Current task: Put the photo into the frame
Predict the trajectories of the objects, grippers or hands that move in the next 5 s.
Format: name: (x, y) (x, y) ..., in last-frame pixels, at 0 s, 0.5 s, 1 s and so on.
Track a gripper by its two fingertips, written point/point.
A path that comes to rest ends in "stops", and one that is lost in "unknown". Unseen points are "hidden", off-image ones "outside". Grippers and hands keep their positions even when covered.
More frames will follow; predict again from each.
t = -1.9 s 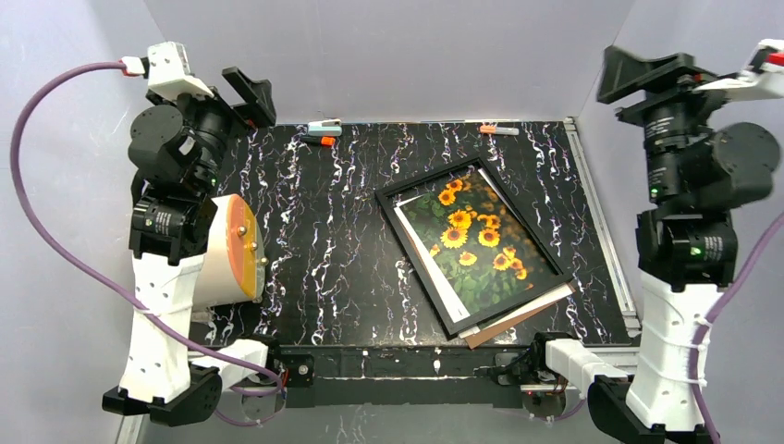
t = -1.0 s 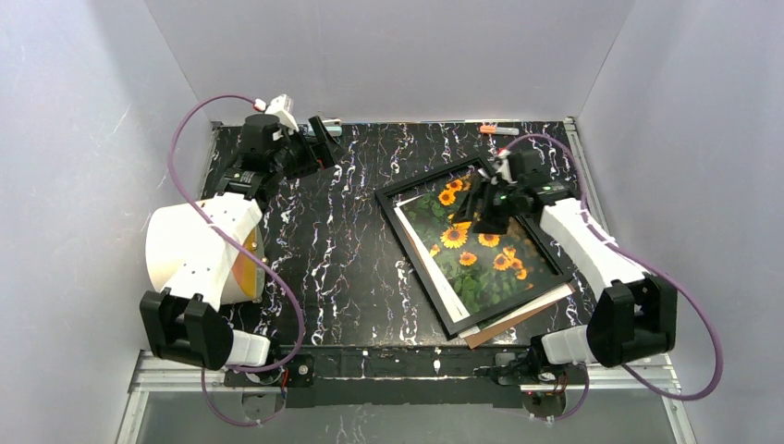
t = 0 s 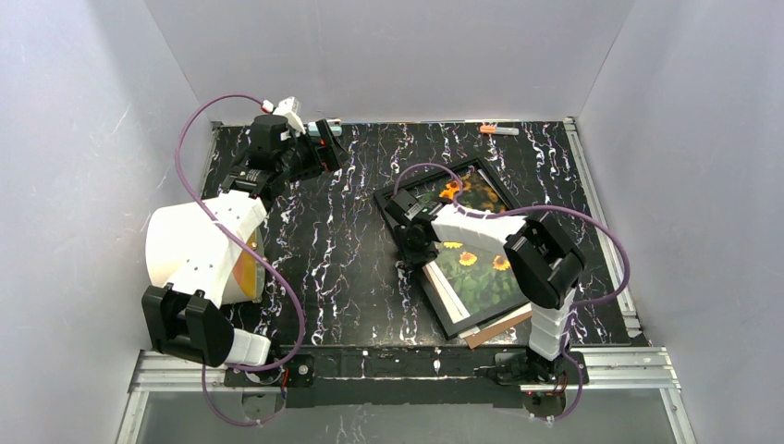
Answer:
black picture frame: (469, 242) (438, 235) (406, 228) (393, 226) (393, 226) (393, 226) (389, 224) (349, 227) (338, 228) stops
robot's left gripper: (317, 165)/(349, 155) (294, 152)/(330, 138) (277, 147)/(314, 130) (282, 152)/(320, 138) (332, 199)/(362, 191) (340, 243)/(362, 237) (317, 245)/(341, 236) (288, 248)/(314, 239) (312, 228)/(340, 220) (376, 207)/(402, 202) (443, 229)/(468, 234)
robot's right gripper: (410, 268)/(420, 265) (373, 247)/(382, 245) (337, 236)/(346, 236) (332, 219)/(356, 223) (461, 180)/(478, 191) (464, 223)/(471, 227) (454, 227)/(462, 231) (414, 236)/(421, 239) (404, 232)/(415, 235) (502, 197)/(520, 208) (525, 198)/(540, 208)

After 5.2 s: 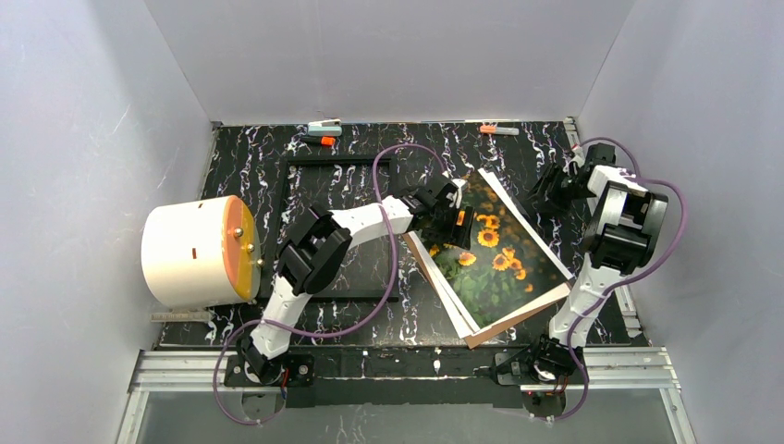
clear plastic sheet: (483, 247) (484, 245) (486, 241) (486, 237) (484, 236) (484, 236) (485, 235) (485, 236) (487, 237) (488, 238) (507, 200)
robot's left gripper: (445, 240)/(468, 246) (440, 238)/(463, 243) (439, 235)/(462, 241) (437, 233)/(460, 239) (432, 229)/(455, 234) (430, 227)/(453, 231) (430, 226)/(453, 230) (430, 226)/(453, 230) (430, 226)/(452, 230) (429, 225)/(453, 229) (413, 218)/(445, 221)
robot's right gripper: (523, 199)/(536, 209) (514, 200)/(525, 209) (508, 199)/(516, 207) (505, 190)/(509, 203) (497, 180)/(495, 192) (497, 184)/(498, 191) (497, 180)/(498, 189) (499, 170)/(500, 182) (501, 177)/(501, 181) (505, 181)/(505, 181) (530, 127)/(530, 127)

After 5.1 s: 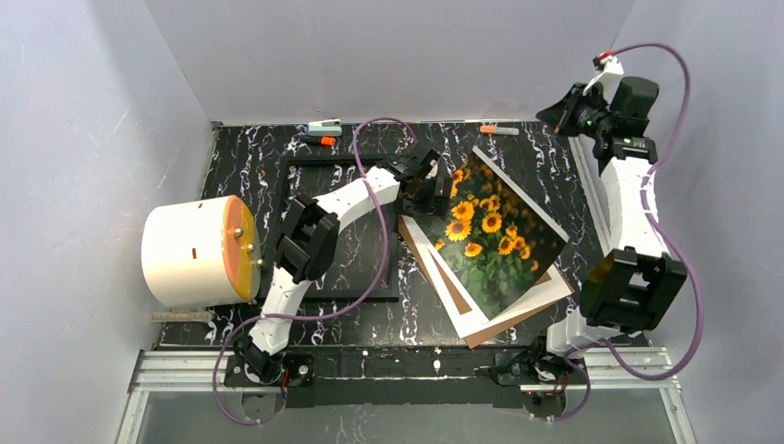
black picture frame: (334, 228) (334, 228) (334, 228) (336, 228) (346, 229) (369, 233) stops
clear plastic sheet: (512, 190) (522, 149) (522, 137) (527, 146) (536, 153) (528, 145) (512, 126) (499, 113) (489, 101) (484, 94) (481, 92)
robot's left gripper: (413, 215)/(445, 219) (397, 173)/(434, 173) (353, 192)/(390, 190) (374, 229)/(406, 227) (401, 235)/(426, 234) (419, 223)/(445, 219) (376, 136)/(405, 125) (381, 107)/(393, 90) (401, 90)/(407, 80) (425, 93)/(427, 86) (412, 90)/(415, 84)
robot's right gripper: (538, 114)/(538, 114) (565, 48)/(565, 48) (533, 61)/(533, 61) (536, 80)/(536, 80) (541, 87)/(541, 87) (537, 88)/(537, 88) (527, 58)/(527, 58) (535, 17)/(535, 17) (542, 0)/(542, 0) outside outside

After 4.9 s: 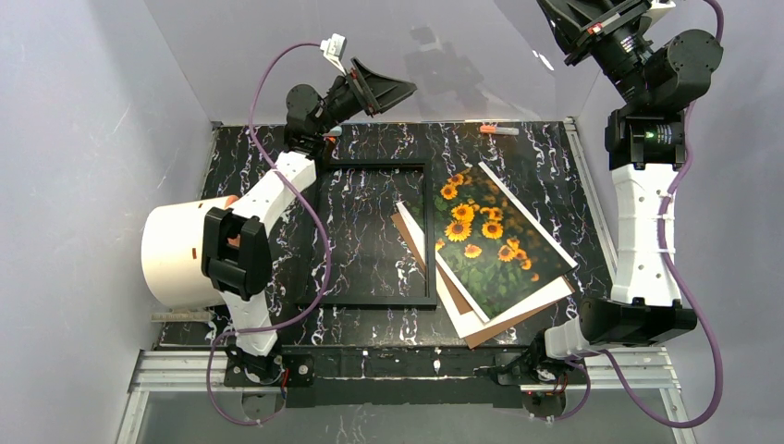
clear plastic sheet: (481, 92) (475, 91) (465, 95) (455, 98) (444, 100) (436, 99) (431, 100) (417, 125) (406, 166) (387, 198) (389, 208)
robot's left gripper: (413, 89)/(416, 84) (415, 84)/(414, 76) (392, 79)/(389, 75) (387, 78)/(382, 74) (381, 69)/(380, 68) (371, 45)/(370, 44) (370, 63)/(369, 62) (347, 111)/(349, 90) (298, 219)/(329, 203) (306, 241)/(331, 231) (331, 243)/(343, 236)
robot's right gripper: outside outside (542, 4)/(542, 4) (533, 17)/(533, 17) (521, 31)/(519, 36) (506, 56)/(499, 69) (500, 66)/(497, 70) (487, 102)/(487, 102) (474, 136)/(474, 136) (438, 141)/(438, 141) (411, 153)/(411, 153)

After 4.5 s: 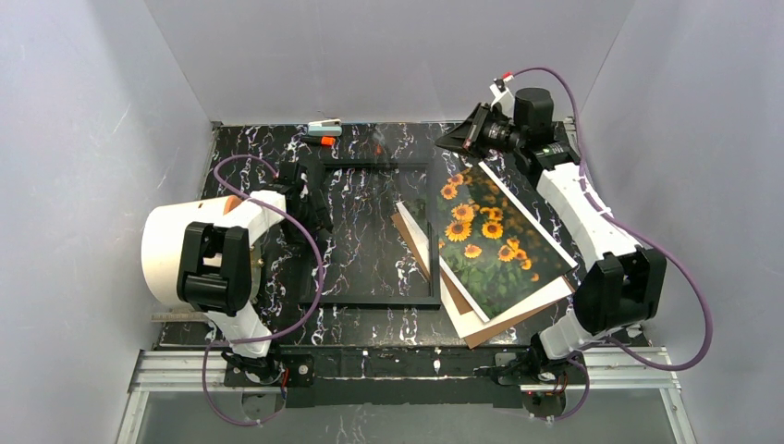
black picture frame: (371, 233) (385, 233) (399, 232) stops
clear plastic sheet: (385, 199) (390, 208) (395, 218) (398, 222) (401, 224) stops
robot's left gripper: (308, 241)/(331, 231) (332, 243)/(343, 236) (327, 244)/(346, 231) (322, 246)/(341, 235) (324, 240)/(345, 228) (328, 238)/(348, 228) stops
robot's right gripper: (437, 141)/(437, 141) (408, 153)/(408, 153) (422, 180)/(422, 180) (434, 204)/(434, 204) (443, 209)/(443, 209) (446, 214)/(446, 214) (449, 218)/(449, 218) stops

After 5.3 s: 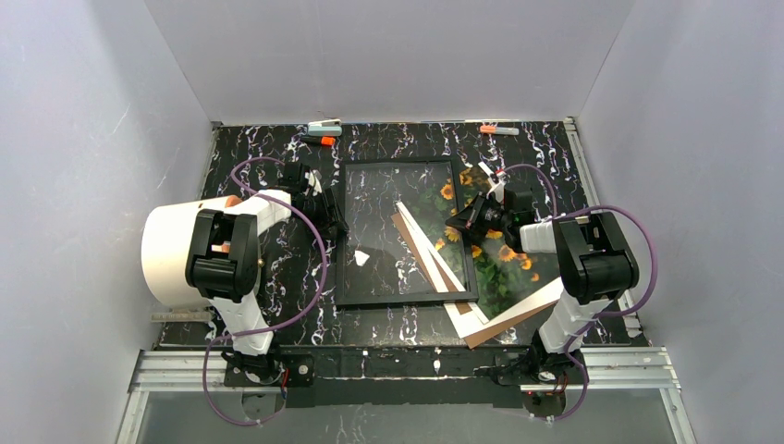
robot's left gripper: (332, 236)/(348, 228) (335, 236)/(344, 231) (336, 235)/(343, 232) (336, 235)/(343, 232) (336, 235)/(343, 232) (335, 235)/(346, 232) (319, 219)/(347, 211) (327, 186)/(354, 177) stops
robot's right gripper: (446, 221)/(446, 221) (446, 222)/(446, 222) (445, 223)/(445, 223) (443, 212)/(451, 218) (458, 208)/(471, 215) (412, 197)/(421, 201) (400, 188)/(408, 192) (406, 188)/(414, 192) (401, 177)/(407, 180) (387, 167)/(392, 170) (380, 166)/(385, 169)

